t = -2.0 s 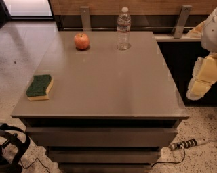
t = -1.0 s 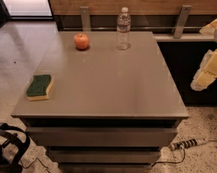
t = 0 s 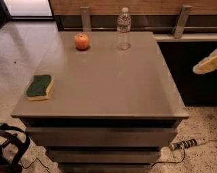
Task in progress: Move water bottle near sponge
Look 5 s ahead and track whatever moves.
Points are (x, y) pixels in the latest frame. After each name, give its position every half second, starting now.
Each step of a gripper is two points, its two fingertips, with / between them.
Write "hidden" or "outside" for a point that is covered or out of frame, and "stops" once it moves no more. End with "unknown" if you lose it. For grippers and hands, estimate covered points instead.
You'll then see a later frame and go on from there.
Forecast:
robot gripper with yellow fingers: (195, 70)/(216, 19) (191, 59)/(216, 12) (182, 52)/(211, 8) (169, 43)/(200, 5) (157, 38)/(184, 5) (146, 34)/(171, 6) (139, 31)/(163, 6) (133, 31)/(155, 10) (128, 31)/(149, 12) (124, 32)/(144, 14) (120, 32)/(139, 17)

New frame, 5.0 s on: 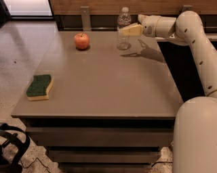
clear plastic water bottle: (124, 29) (124, 29) (123, 29) (123, 29) (122, 29) (121, 29) (122, 28) (123, 26) (121, 28) (118, 32) (110, 38)
robot gripper with yellow fingers: (120, 32)/(139, 17) (119, 30)/(133, 19) (118, 29)/(126, 21) (117, 28)/(121, 23) (116, 29)/(120, 23) (115, 29)/(119, 23) (116, 27)/(120, 21) (117, 26)/(120, 20) (114, 29)/(118, 22) (110, 33)/(115, 25) (103, 40)/(107, 30)

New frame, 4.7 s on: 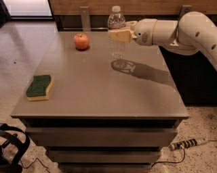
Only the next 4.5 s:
clear plastic water bottle: (117, 33) (107, 41) (97, 47) (91, 51) (86, 55) (82, 57) (76, 61) (72, 64) (70, 65) (67, 66)
robot gripper with yellow fingers: (109, 34)/(114, 26) (99, 42)/(104, 33) (89, 49)/(93, 39) (83, 53)/(87, 42) (78, 56)/(81, 45) (73, 59)/(77, 47) (68, 63)/(71, 51) (63, 66)/(67, 55) (61, 68)/(65, 56) (59, 69)/(62, 57)

